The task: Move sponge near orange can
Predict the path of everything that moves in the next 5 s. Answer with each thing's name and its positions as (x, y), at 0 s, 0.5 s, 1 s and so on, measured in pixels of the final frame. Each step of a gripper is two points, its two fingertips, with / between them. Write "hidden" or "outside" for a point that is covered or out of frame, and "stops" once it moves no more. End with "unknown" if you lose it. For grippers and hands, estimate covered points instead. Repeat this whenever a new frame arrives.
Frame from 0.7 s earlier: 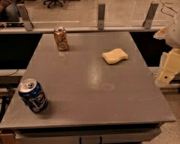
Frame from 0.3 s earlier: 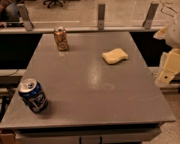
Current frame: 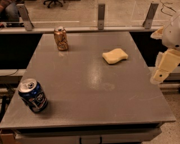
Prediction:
yellow sponge: (115, 56) (115, 56) (115, 56) (115, 56) (115, 56) (114, 57) (115, 56) (117, 54) (119, 52) (104, 51) (89, 49)
robot gripper: (154, 82)/(151, 36) (139, 74)/(141, 35) (126, 68)/(132, 35) (118, 67)/(126, 39) (112, 67)/(120, 43) (109, 65)/(115, 49) (111, 60)/(114, 49) (113, 55)/(114, 48) (113, 52)/(114, 48) (99, 51)/(99, 47) (84, 49)/(85, 44)

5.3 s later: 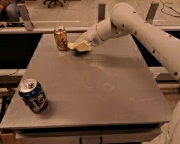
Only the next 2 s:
yellow sponge: (80, 47) (74, 47) (73, 47) (72, 48) (72, 49)
robot gripper: (75, 47)/(75, 42) (70, 47)/(71, 42) (68, 48)/(69, 43) (72, 53)/(76, 37) (76, 58)/(84, 31)

